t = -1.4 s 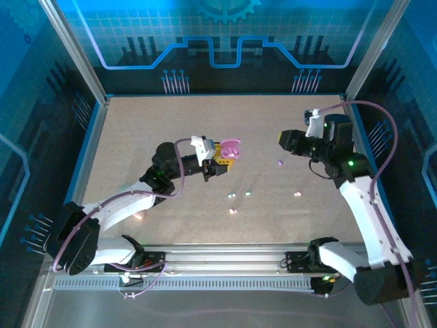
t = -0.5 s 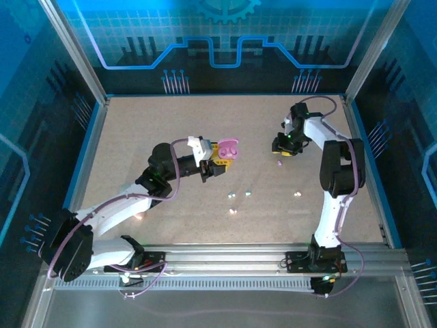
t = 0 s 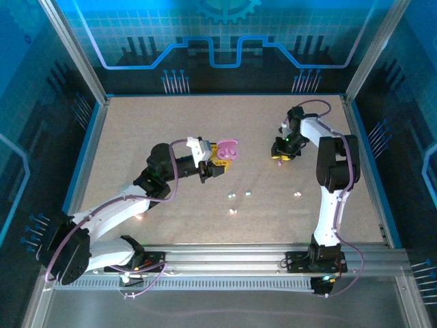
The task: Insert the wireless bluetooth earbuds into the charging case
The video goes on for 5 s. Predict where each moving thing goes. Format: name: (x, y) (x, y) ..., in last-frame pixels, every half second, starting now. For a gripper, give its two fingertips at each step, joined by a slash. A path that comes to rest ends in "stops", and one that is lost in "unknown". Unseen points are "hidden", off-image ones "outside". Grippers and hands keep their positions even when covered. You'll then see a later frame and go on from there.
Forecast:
purple charging case: (227, 150) (227, 150) (227, 150) (227, 150) (227, 150) (227, 150) (227, 150) (227, 150) (227, 150) (226, 151) (221, 144)
purple earbud: (280, 163) (279, 164) (278, 166) (277, 168) (275, 168) (273, 168) (271, 169) (272, 169) (272, 169) (266, 168) (250, 155)
robot's left gripper: (227, 151)/(231, 160) (228, 151)/(231, 160) (228, 151)/(231, 160) (228, 151)/(231, 160) (228, 151)/(231, 160) (228, 151)/(231, 160) (228, 151)/(231, 160) (228, 151)/(231, 160) (228, 151)/(231, 160) (227, 152)/(230, 161) (220, 144)/(224, 152)
robot's right gripper: (274, 158)/(280, 159) (274, 168)/(281, 170) (275, 161)/(282, 163) (274, 164)/(281, 165) (271, 162)/(277, 164) (268, 163)/(275, 165) (267, 165)/(273, 165) (267, 167)/(272, 166) (268, 168)/(273, 167) (266, 168)/(269, 168) (246, 148)/(247, 150)

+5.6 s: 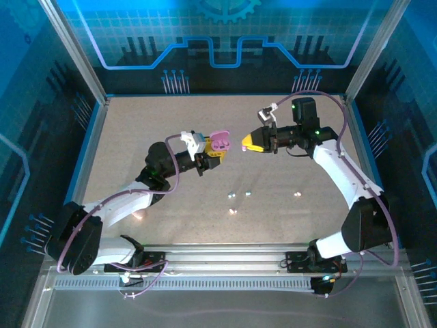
purple charging case: (220, 141) (225, 145) (228, 147) (228, 147) (228, 147) (227, 147) (227, 147) (227, 146) (228, 148) (230, 152) (231, 154)
purple earbud: (244, 148) (234, 151) (227, 151) (224, 151) (223, 151) (223, 150) hidden (222, 150) (223, 151) (226, 155) (227, 156)
robot's left gripper: (221, 143)/(225, 151) (229, 148)/(233, 156) (229, 148)/(233, 157) (229, 148)/(233, 157) (229, 148)/(233, 156) (228, 147)/(232, 155) (228, 148)/(232, 156) (228, 147)/(232, 155) (228, 147)/(233, 155) (231, 154)/(234, 162) (231, 154)/(234, 163)
robot's right gripper: (243, 143)/(244, 144) (234, 146)/(235, 147) (225, 145)/(227, 146) (224, 146)/(226, 146) (222, 148)/(225, 148) (221, 147)/(224, 147) (221, 148)/(225, 147) (222, 146)/(227, 146) (226, 142)/(232, 141) (240, 127)/(249, 128) (230, 139)/(238, 140)

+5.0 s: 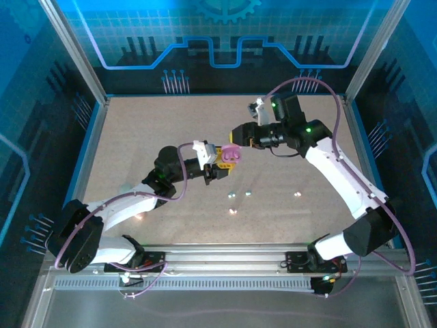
purple charging case: (231, 154) (232, 156) (231, 154) (233, 151) (244, 148) (245, 155) stops
robot's left gripper: (231, 154)/(234, 163) (232, 154)/(235, 163) (233, 152)/(236, 161) (230, 149)/(236, 162) (221, 148)/(230, 163) (205, 142)/(219, 153) (176, 147)/(191, 148) (156, 159)/(172, 155) (127, 179)/(143, 169) (117, 193)/(133, 182) (121, 197)/(135, 187)
robot's right gripper: (230, 139)/(238, 141) (236, 149)/(241, 152) (234, 152)/(236, 155) (235, 150)/(236, 152) (250, 144)/(252, 146) (247, 153)/(249, 155) (245, 151)/(251, 155) (250, 152)/(257, 156) (252, 142)/(262, 145) (253, 149)/(262, 152) (252, 151)/(261, 155)

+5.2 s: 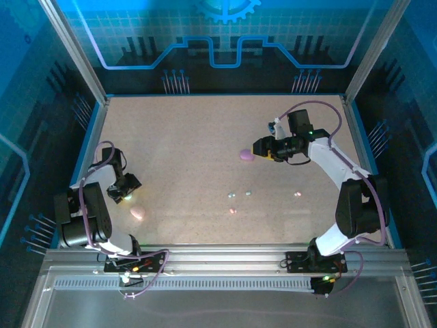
mint green charging case: (127, 192) (129, 190) (131, 188) (142, 181) (181, 173) (215, 167) (222, 166) (223, 166) (223, 162) (229, 148) (229, 146)
robot's left gripper: (124, 197)/(136, 188) (129, 194)/(137, 188) (127, 193)/(138, 186) (135, 187)/(142, 183) (193, 163)/(200, 166) (216, 166)/(219, 175) (220, 164)/(222, 174) (221, 165)/(224, 175) (217, 158)/(223, 178) (214, 145)/(223, 164) (227, 143)/(232, 158)
robot's right gripper: (252, 152)/(261, 155) (251, 154)/(260, 158) (251, 155)/(260, 158) (251, 156)/(260, 159) (252, 152)/(260, 157) (243, 155)/(249, 158) (230, 159)/(235, 161) (222, 166)/(226, 167) (226, 160)/(228, 161) (233, 144)/(233, 147) (233, 142)/(233, 145)

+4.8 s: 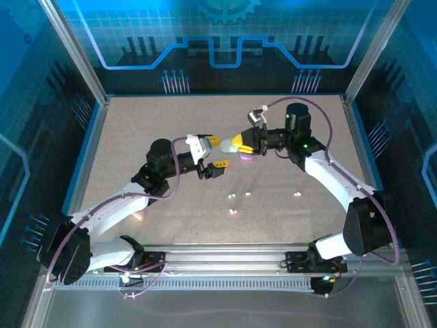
mint green charging case: (229, 146) (229, 146) (231, 147) (232, 148) (232, 149) (233, 146) (232, 145) (233, 147) (236, 151) (239, 154) (241, 154)
robot's left gripper: (222, 143)/(230, 160) (228, 143)/(232, 154) (229, 146)/(233, 154) (230, 152)/(233, 160) (230, 150)/(234, 162) (230, 144)/(234, 158) (231, 141)/(235, 155) (232, 143)/(235, 153) (234, 148)/(236, 157) (240, 154)/(243, 163) (241, 154)/(243, 163)
robot's right gripper: (233, 143)/(233, 145) (233, 143)/(233, 145) (234, 143)/(235, 147) (236, 150)/(238, 153) (237, 151)/(238, 152) (238, 143)/(238, 145) (237, 142)/(237, 144) (236, 143)/(236, 145) (244, 140)/(249, 142) (248, 157)/(256, 149) (246, 161)/(254, 153)

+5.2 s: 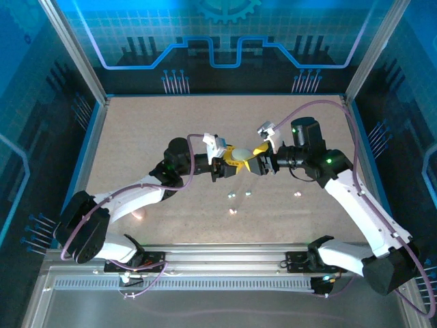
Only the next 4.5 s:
mint green charging case: (242, 154) (242, 154) (241, 154) (241, 153) (241, 153) (242, 152) (234, 150) (224, 146) (221, 146) (220, 147)
robot's left gripper: (241, 154)/(243, 163) (241, 154)/(244, 163) (241, 154)/(243, 162) (240, 154)/(243, 163) (242, 157)/(244, 166) (242, 155)/(244, 164) (235, 154)/(239, 162) (224, 148)/(228, 157) (218, 147)/(223, 156) (219, 148)/(223, 157)
robot's right gripper: (246, 161)/(254, 153) (247, 164)/(254, 155) (247, 162)/(255, 154) (248, 158)/(255, 151) (249, 149)/(257, 143) (251, 152)/(260, 144) (273, 156)/(281, 158) (246, 189)/(253, 191) (240, 185)/(248, 186) (239, 185)/(246, 185)

